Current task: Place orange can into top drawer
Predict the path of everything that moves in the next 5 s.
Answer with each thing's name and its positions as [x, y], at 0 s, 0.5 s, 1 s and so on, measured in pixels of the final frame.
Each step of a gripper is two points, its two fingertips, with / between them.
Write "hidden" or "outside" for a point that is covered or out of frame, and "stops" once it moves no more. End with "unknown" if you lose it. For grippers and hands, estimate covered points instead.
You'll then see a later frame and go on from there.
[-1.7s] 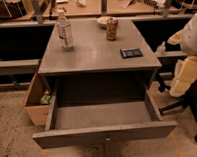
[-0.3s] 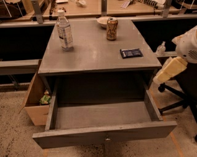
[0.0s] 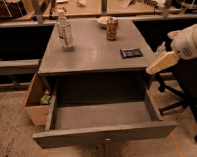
orange can: [112, 29] [112, 29] [112, 29] [112, 29] [112, 29] [112, 29] [112, 29] [112, 29] [112, 28] [114, 26] [116, 24]
robot gripper: [148, 71]/[169, 35] [133, 54]/[156, 23] [123, 45]/[147, 21] [116, 40]/[142, 22] [115, 38]/[143, 22] [110, 37]/[137, 25] [106, 36]/[130, 26] [104, 34]/[122, 26] [105, 32]/[115, 26] [107, 28]/[115, 24] [108, 27]/[115, 22]

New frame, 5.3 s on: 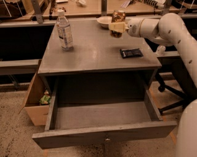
orange can: [118, 24] [118, 29] [114, 32] [108, 33] [96, 40] [87, 52] [84, 59] [82, 71] [83, 83] [85, 91] [86, 96]
robot gripper: [110, 26]/[116, 21] [110, 31]/[116, 27] [105, 35]/[112, 30] [98, 36]/[106, 31] [86, 43]/[93, 38] [77, 56]/[86, 49] [74, 64]/[84, 55] [74, 77]/[83, 64] [77, 91]/[83, 75] [79, 100]/[84, 83] [81, 105]/[85, 88]

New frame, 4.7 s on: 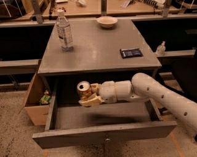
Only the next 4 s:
orange can: [85, 94] [86, 97] [87, 99] [84, 101] [82, 101] [81, 101] [83, 101] stops
robot gripper: [79, 103]/[85, 86] [81, 105]/[86, 89] [82, 107]/[87, 91] [80, 109]/[83, 93] [78, 109]/[81, 94] [78, 111]/[82, 91] [83, 117]/[87, 84] [87, 113]/[92, 85] [95, 112]/[100, 85]

